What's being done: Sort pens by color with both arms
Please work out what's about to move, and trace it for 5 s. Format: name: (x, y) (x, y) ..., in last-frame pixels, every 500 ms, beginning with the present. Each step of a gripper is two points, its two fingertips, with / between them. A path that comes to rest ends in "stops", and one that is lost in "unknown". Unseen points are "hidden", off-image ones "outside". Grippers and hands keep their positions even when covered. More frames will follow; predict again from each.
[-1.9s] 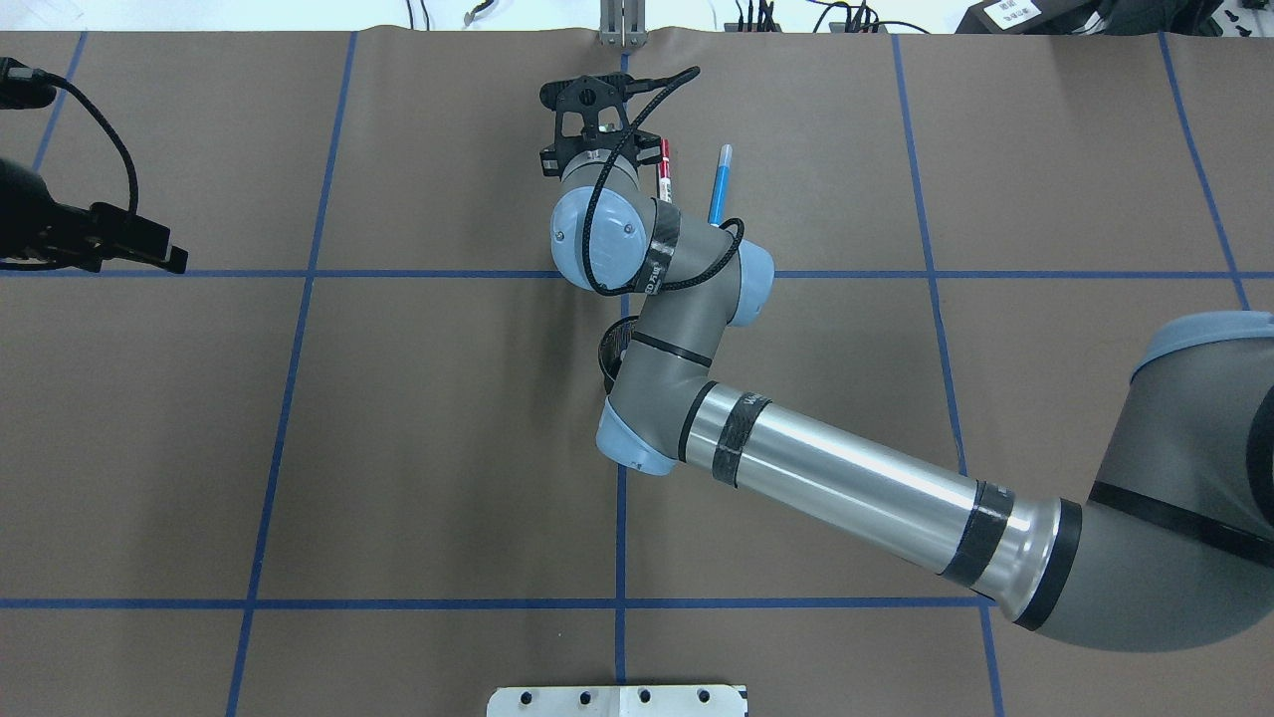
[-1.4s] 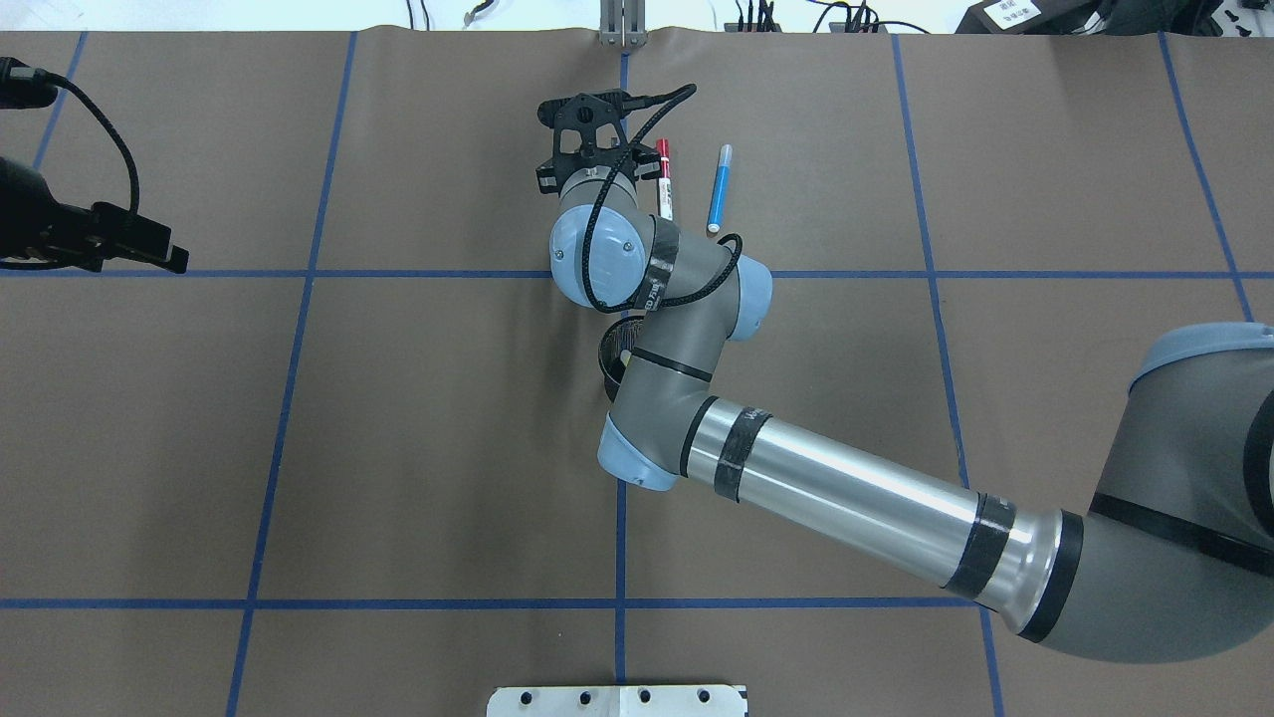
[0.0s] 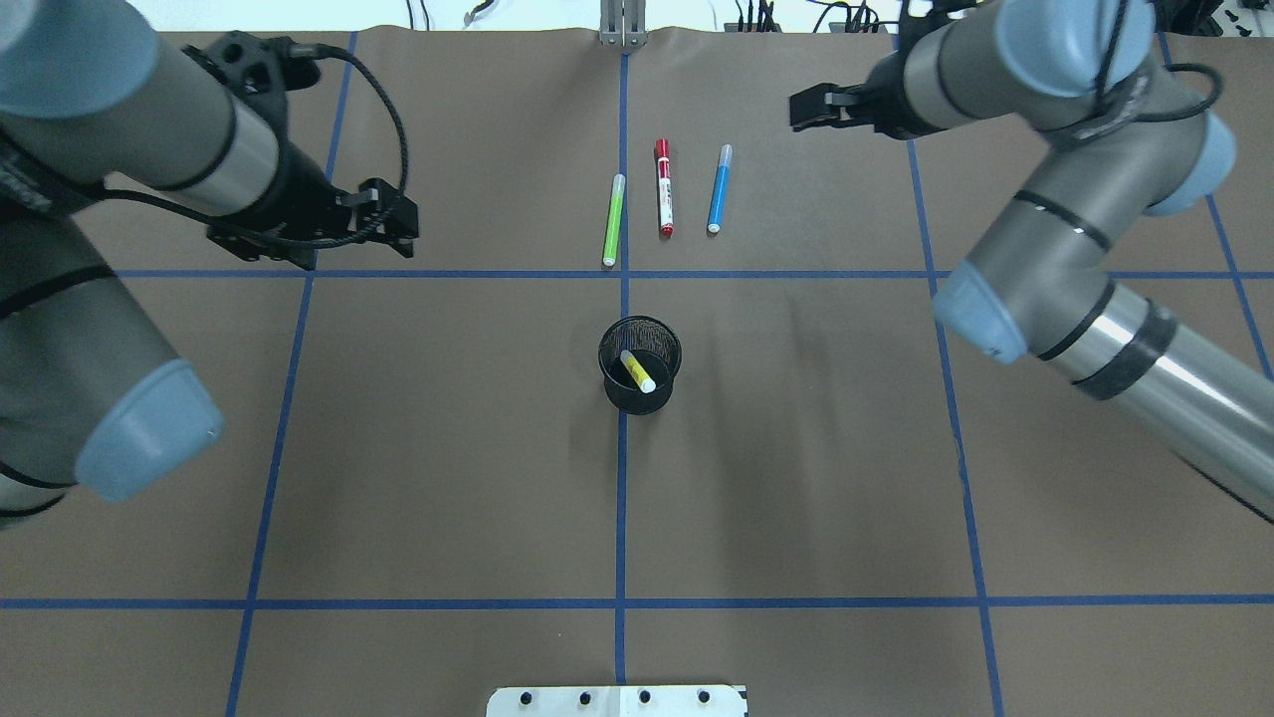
robot's left gripper: (314, 257)/(404, 246) (487, 273)/(576, 259) (587, 329)/(670, 318) (611, 371)/(686, 359) (620, 372)/(678, 363) (621, 372)/(675, 364) (623, 374)/(670, 366) (621, 375)/(661, 368) (628, 375)/(650, 371) (641, 372)/(655, 370) (649, 328)/(664, 325)
robot's right gripper: (795, 123)/(869, 124) (994, 165)/(1065, 166) (1039, 184)/(1110, 186) (1040, 185)/(1111, 188) (1038, 185)/(1109, 188) (1037, 183)/(1107, 185) (1037, 182)/(1107, 185) (1036, 182)/(1107, 184) (1036, 181)/(1106, 184) (1030, 174)/(1100, 177) (1023, 167)/(1093, 171)

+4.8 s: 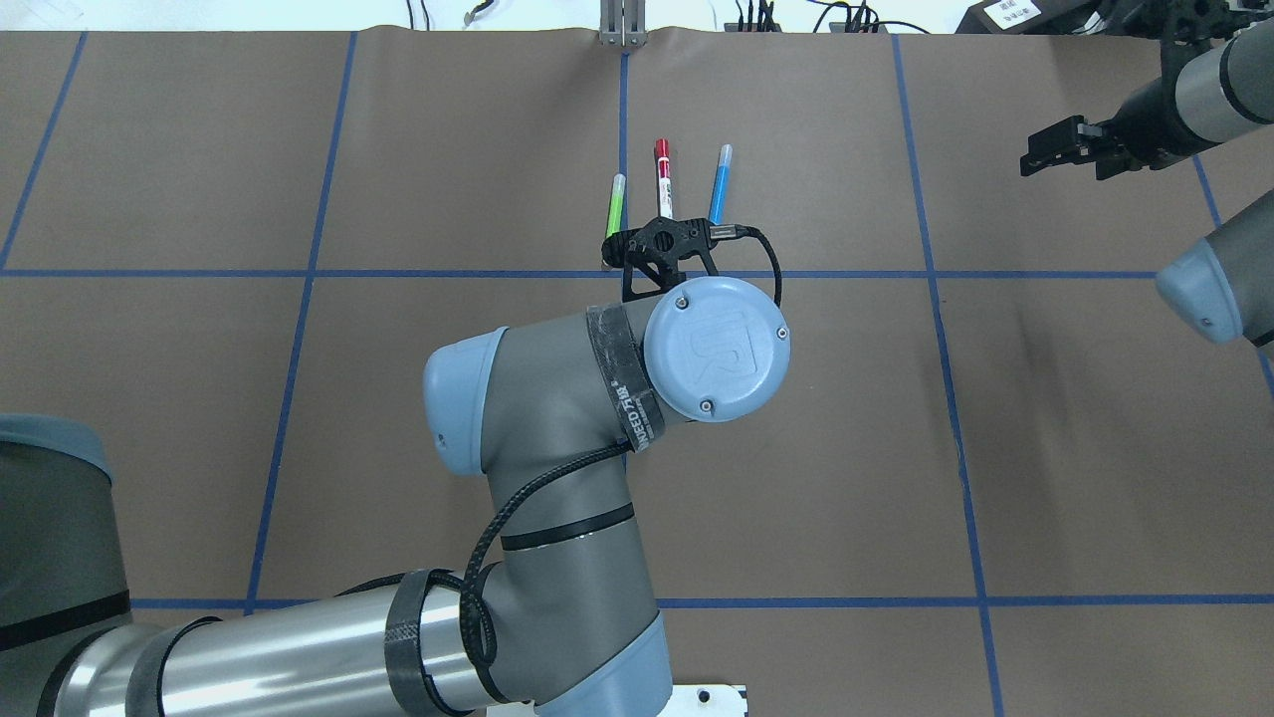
robot's left gripper: (650, 352)/(665, 350) (625, 271)/(641, 267) (558, 196)/(572, 191) (539, 165)/(550, 160) (534, 172)/(547, 167) (520, 188)/(575, 166) (387, 206)/(461, 197) (98, 233)/(185, 250) outside outside outside
robot's right gripper: (1024, 168)/(1094, 172) (1021, 164)/(1091, 170) (1013, 157)/(1083, 165) (995, 153)/(1065, 166) (986, 153)/(1056, 169) (985, 153)/(1054, 169) (981, 164)/(1050, 179) (1093, 189)/(1163, 190) outside outside outside

